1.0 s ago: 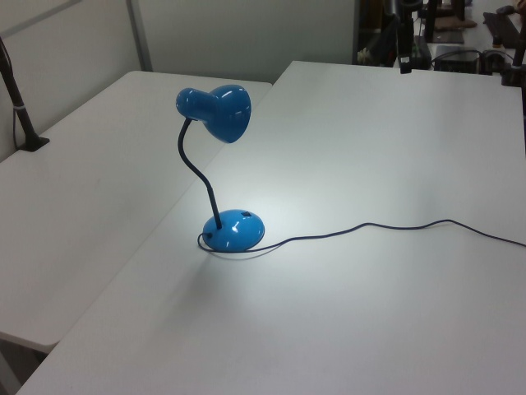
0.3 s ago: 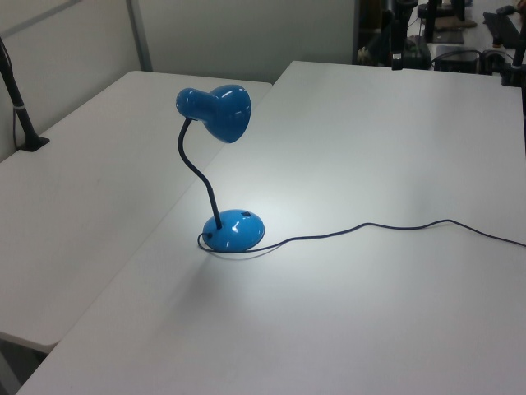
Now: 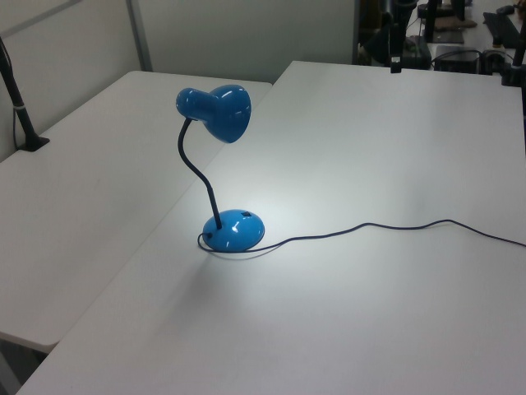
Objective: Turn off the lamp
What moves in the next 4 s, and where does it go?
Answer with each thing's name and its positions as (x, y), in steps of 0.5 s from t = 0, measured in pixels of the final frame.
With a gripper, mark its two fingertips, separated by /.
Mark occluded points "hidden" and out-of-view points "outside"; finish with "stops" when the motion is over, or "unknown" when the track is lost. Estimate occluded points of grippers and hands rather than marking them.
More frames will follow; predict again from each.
gripper: (399, 60)/(397, 72) (346, 109)/(346, 110) (297, 160)/(297, 160) (262, 188)/(262, 188) (249, 207)/(249, 207) (248, 212)/(248, 212) (269, 189)/(269, 189) (361, 93)/(360, 95) (403, 53)/(396, 65)

